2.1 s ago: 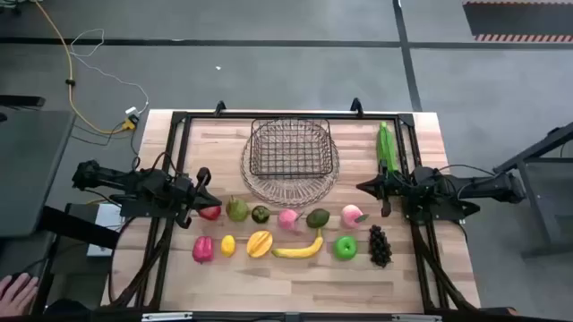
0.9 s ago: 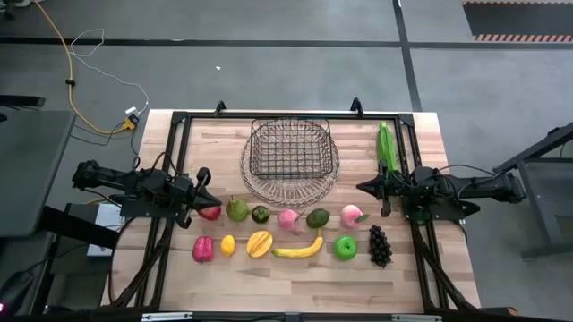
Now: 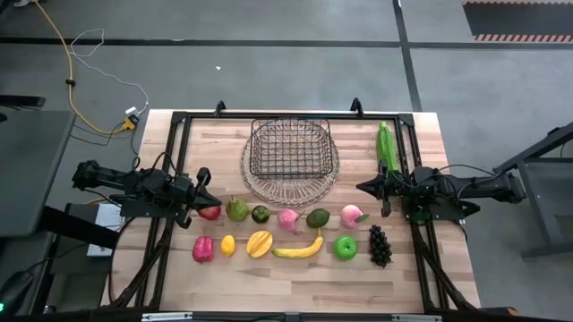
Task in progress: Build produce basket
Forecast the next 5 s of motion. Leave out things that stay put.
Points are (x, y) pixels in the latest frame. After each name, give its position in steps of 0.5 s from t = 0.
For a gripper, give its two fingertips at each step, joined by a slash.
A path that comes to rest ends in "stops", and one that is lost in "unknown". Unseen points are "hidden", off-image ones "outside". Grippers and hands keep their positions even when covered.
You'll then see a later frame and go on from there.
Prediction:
robot's right gripper: (356, 186)/(356, 186) (356, 186)/(356, 186) (356, 186)/(356, 186) (356, 186)/(356, 186) (356, 186)/(356, 186) (356, 186)/(356, 186) (356, 186)/(356, 186) (356, 186)/(356, 186) (357, 184)/(357, 184) (364, 175)/(364, 174) (355, 207)/(353, 199)

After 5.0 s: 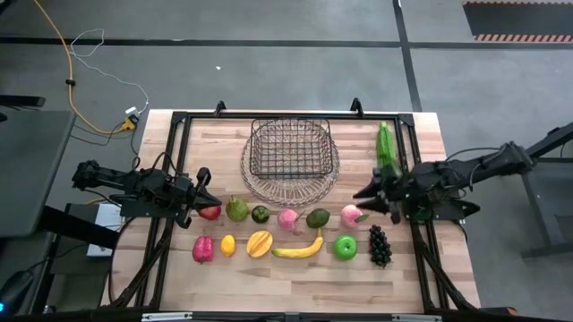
robot's right gripper: (355, 207)/(353, 199) (350, 250)/(350, 241) (349, 254)/(349, 246) (350, 250)/(350, 243) (349, 247)/(350, 243) (349, 247)/(350, 243) (350, 247)/(351, 245) (352, 248)/(352, 247) (337, 250)/(337, 250) (339, 249)/(340, 246) (339, 249)/(345, 230)

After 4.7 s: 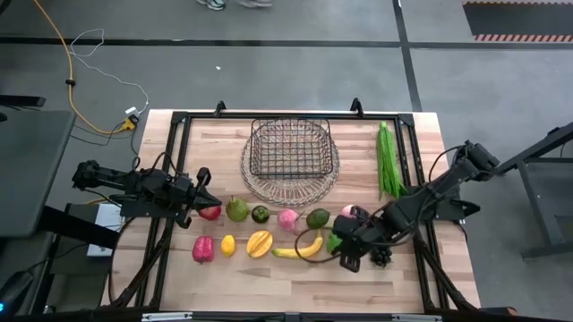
green apple: (338, 241) (339, 251) (339, 248) (340, 246) hidden (339, 248) (320, 233) (313, 217) (311, 201) (309, 187) (308, 184)
robot's right gripper: (336, 247)/(339, 237) (343, 250)/(349, 227) (339, 250)/(346, 228) (340, 250)/(346, 228) (339, 247)/(345, 227) (341, 255)/(344, 236) (319, 246)/(319, 226) (315, 206)/(317, 186) (313, 199)/(314, 179) (312, 197)/(314, 178) (311, 193)/(313, 174)

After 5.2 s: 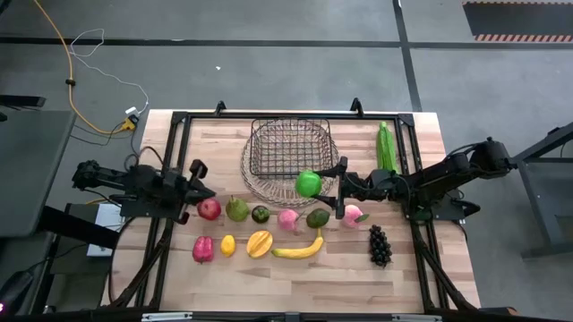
green apple: (308, 183) (308, 183) (305, 168) (306, 151) (307, 143) (305, 145) (306, 143) (307, 140) (307, 140) (307, 146) (310, 159)
robot's left gripper: (214, 193)/(214, 193) (226, 180)/(226, 180) (236, 179)/(236, 179) stops
robot's right gripper: (311, 195)/(313, 176) (311, 194)/(313, 175) (312, 191)/(313, 172) (301, 153)/(309, 137) (304, 151)/(309, 134) (296, 149)/(309, 140) (297, 146)/(311, 139) (297, 142)/(313, 135) (296, 143)/(312, 135) (296, 143)/(313, 134) (300, 132)/(319, 120)

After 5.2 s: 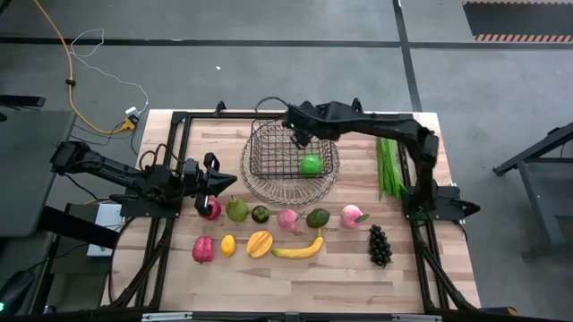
robot's right gripper: (306, 132)/(324, 117) (312, 170)/(326, 151) (324, 180)/(334, 161) (323, 183)/(331, 163) (343, 217)/(351, 197) (390, 268)/(407, 254) (389, 270)/(401, 257) (378, 273)/(392, 263) (377, 274)/(389, 267) (382, 274)/(391, 269) (380, 270)/(386, 266)

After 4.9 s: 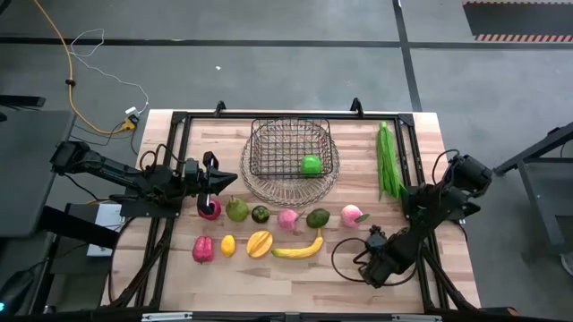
bunch of black grapes: (380, 247) (380, 247) (372, 251) (344, 249) (319, 221) (310, 195) (304, 182) (306, 171) (308, 158) (307, 142) (307, 132)
robot's right gripper: (379, 270)/(386, 267) (384, 268)/(386, 267) (387, 273)/(387, 273) (356, 247)/(356, 246) (329, 214)/(329, 214) (317, 188)/(317, 188) (310, 174)/(310, 174) (312, 163)/(312, 163) (314, 161)/(314, 161) (313, 134)/(313, 134) (312, 132)/(312, 132)

